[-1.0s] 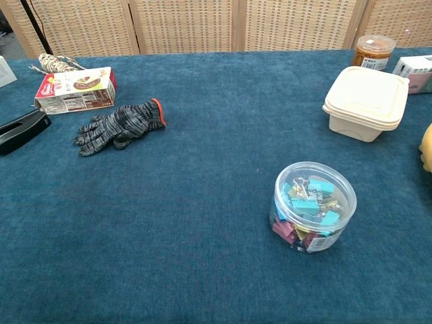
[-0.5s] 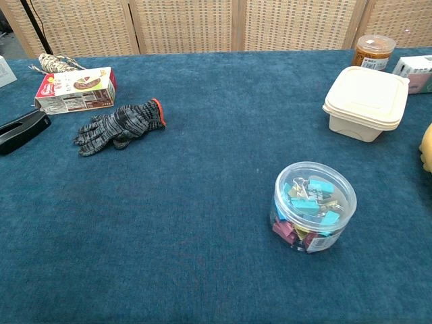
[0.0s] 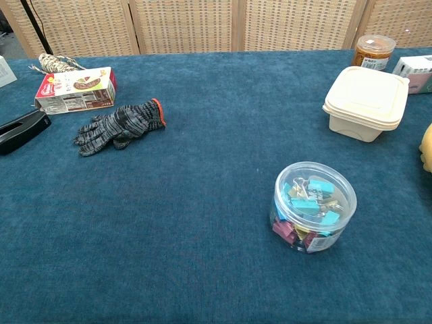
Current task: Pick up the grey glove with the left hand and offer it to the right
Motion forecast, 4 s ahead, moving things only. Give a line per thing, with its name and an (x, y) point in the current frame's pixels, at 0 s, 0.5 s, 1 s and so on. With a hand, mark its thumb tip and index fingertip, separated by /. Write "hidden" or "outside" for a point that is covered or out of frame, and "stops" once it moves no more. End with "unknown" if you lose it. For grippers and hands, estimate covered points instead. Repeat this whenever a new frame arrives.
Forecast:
grey knit glove with orange cuff: (122, 126) (122, 126) (122, 126) (122, 122) (141, 96) (193, 72) (226, 64) (238, 65) (247, 65)
left robot hand: outside (84, 140)/(98, 76) (123, 148)/(134, 102) (126, 136)/(134, 107) (143, 111)/(155, 80) (190, 88)/(211, 55) (224, 81)/(247, 45) (236, 82)/(257, 46) (246, 82)/(266, 45)
right robot hand: outside outside outside outside outside outside (414, 140)/(359, 59) (382, 149)/(333, 68) (358, 155)/(313, 72)

